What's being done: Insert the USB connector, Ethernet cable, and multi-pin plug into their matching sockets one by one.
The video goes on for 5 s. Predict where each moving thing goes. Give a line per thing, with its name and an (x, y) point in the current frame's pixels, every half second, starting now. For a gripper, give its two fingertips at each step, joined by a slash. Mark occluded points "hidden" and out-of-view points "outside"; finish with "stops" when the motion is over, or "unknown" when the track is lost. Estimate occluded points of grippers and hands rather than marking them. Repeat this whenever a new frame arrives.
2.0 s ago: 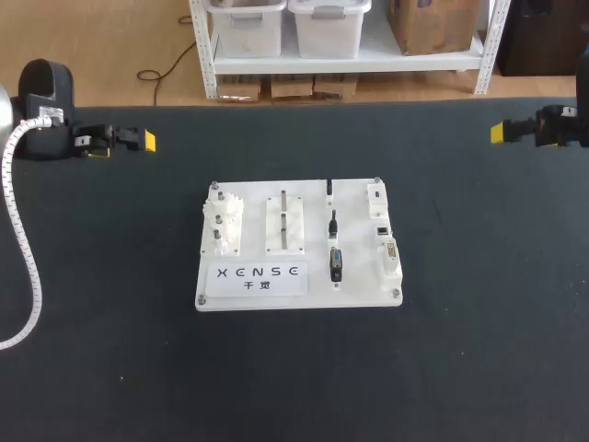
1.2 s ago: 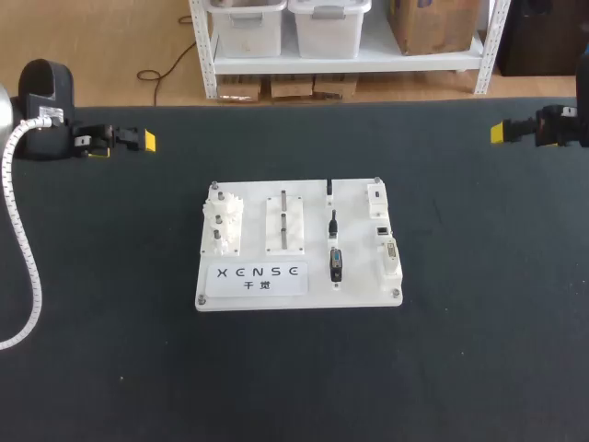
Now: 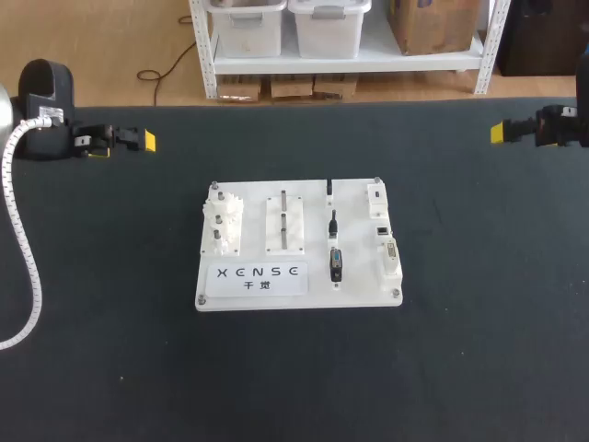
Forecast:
robot's right gripper: (495, 137)/(537, 140) (497, 131)/(540, 132) (436, 87)/(485, 76) (380, 122)/(430, 105) (340, 149)/(388, 135) (324, 142)/(371, 125) (326, 143)/(374, 127) (320, 170)/(369, 158) (309, 185)/(359, 178) (311, 191)/(356, 186) (321, 193)/(340, 191)

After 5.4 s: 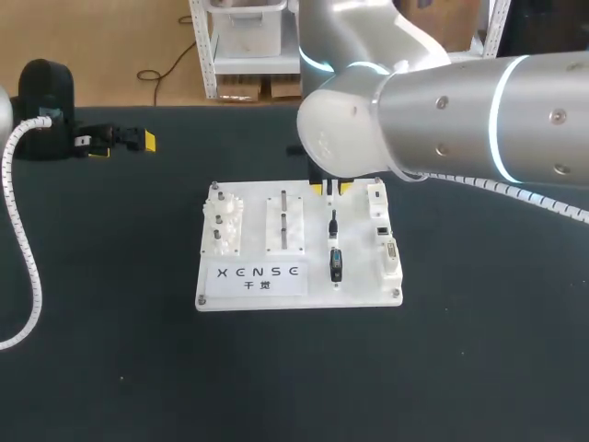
small black USB connector: (329, 187) (329, 183) (333, 177) (350, 177) (368, 181) (380, 184) stops
robot's right gripper: (323, 193)/(340, 192) (327, 189)/(332, 189) (327, 178)/(332, 178) (349, 182)/(354, 182) (373, 185)/(378, 185) (380, 188)/(385, 188) (379, 191)/(384, 191) (378, 188)/(383, 188) (377, 190)/(382, 189) (377, 193)/(382, 192) (342, 180)/(380, 177)

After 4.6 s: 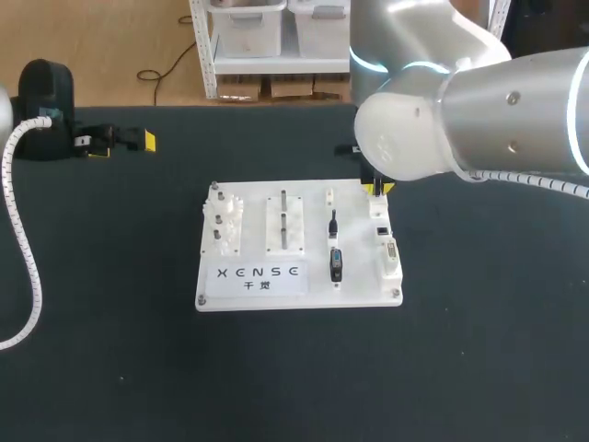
black Ethernet plug: (333, 224) (333, 224) (333, 224) (333, 224) (333, 224) (332, 221) (345, 212) (382, 214) (383, 216) stops
robot's right gripper: (374, 191)/(382, 191) (334, 183)/(380, 179) (313, 215)/(369, 209) (314, 234)/(369, 228) (322, 234)/(350, 230) (330, 230)/(339, 229) (340, 220)/(349, 219) (377, 221)/(386, 220) (383, 225)/(392, 224) stops

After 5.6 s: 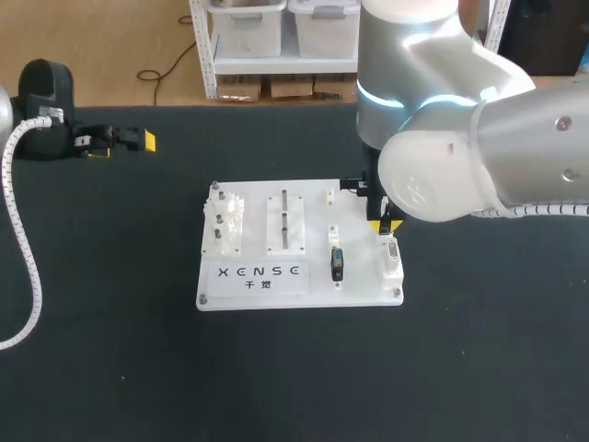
robot's right gripper: (382, 229)/(391, 229) (365, 217)/(392, 216) (327, 214)/(385, 207) (312, 243)/(371, 236) (308, 263)/(365, 258) (315, 266)/(348, 262) (321, 268)/(347, 266) (323, 268)/(346, 267) (329, 269)/(343, 268) (332, 268)/(343, 267) (334, 260)/(345, 259)

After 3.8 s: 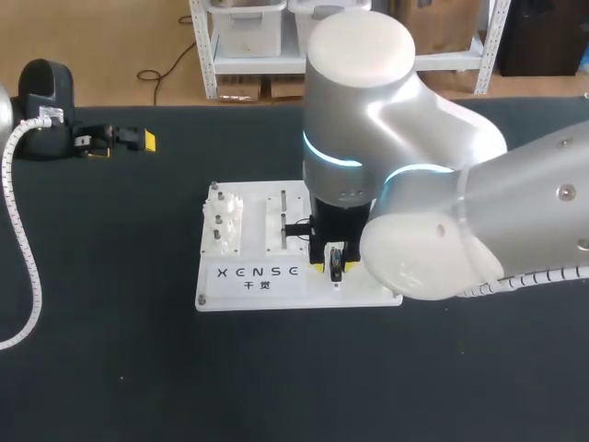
black and blue multi-pin plug: (336, 265) (337, 261) (338, 258) (350, 244) (372, 233) (385, 237) (392, 240) stops
robot's right gripper: (325, 269)/(344, 268) (332, 268)/(343, 268) (332, 262)/(343, 261) (339, 250)/(350, 249) (368, 235)/(380, 234) (381, 242)/(392, 241) (387, 243)/(399, 243) stops

